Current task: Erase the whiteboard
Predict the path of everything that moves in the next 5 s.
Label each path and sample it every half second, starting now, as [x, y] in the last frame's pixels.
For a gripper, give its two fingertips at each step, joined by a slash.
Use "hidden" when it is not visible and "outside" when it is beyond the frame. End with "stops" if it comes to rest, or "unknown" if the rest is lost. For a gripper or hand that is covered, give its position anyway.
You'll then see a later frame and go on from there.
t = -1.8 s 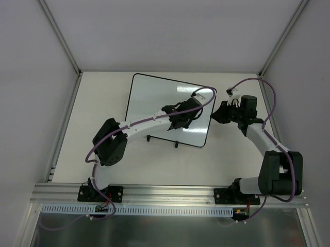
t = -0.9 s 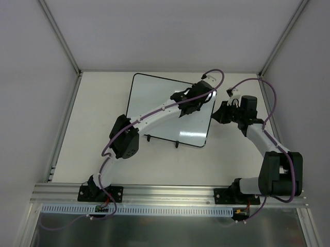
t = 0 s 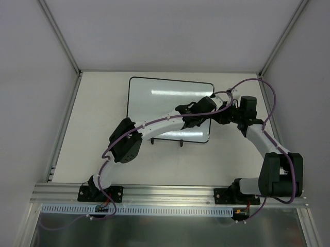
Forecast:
robot's left gripper: [196, 114]/[199, 118] [185, 113]/[189, 116] [177, 109]/[181, 111] [180, 105]/[184, 108] [186, 104]/[190, 107] [192, 105]/[196, 107] [197, 110]/[201, 113] [193, 103]/[197, 106] [191, 103]/[195, 106] [193, 117]/[197, 119] [193, 126]/[198, 128]
robot's right gripper: [211, 116]/[211, 116] [213, 113]/[221, 113] [209, 118]/[215, 117] [205, 122]/[208, 122] [203, 128]/[204, 128] [200, 130]/[201, 130] stops

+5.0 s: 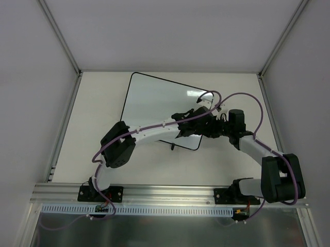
robot's left gripper: [193, 126]/[198, 128] [185, 133]/[189, 135] [183, 125]/[187, 127] [193, 116]/[197, 118] [193, 113]/[197, 115] [193, 112]/[198, 114] [192, 118]/[196, 119] [186, 120]/[191, 121] [162, 107]/[167, 108] [134, 108]/[139, 108] [93, 118]/[97, 116]
robot's right gripper: [199, 131]/[201, 131] [199, 131]/[201, 130] [198, 131]/[200, 130] [199, 130]/[200, 130] [199, 130]/[200, 130] [199, 131]/[200, 130] [199, 130]/[200, 130] [198, 130]/[200, 130] [197, 130]/[200, 130] [196, 131]/[207, 129] [210, 127]/[226, 124]

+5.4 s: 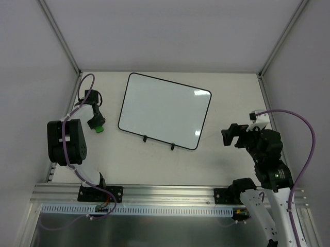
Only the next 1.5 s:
robot's left gripper: [96, 127]/[100, 125] [87, 120]/[103, 111] [57, 85]/[81, 78] [21, 92]/[53, 87]
robot's right gripper: [223, 130]/[242, 129] [236, 128]/[257, 128] [268, 103]/[298, 104] [285, 102]/[321, 103]

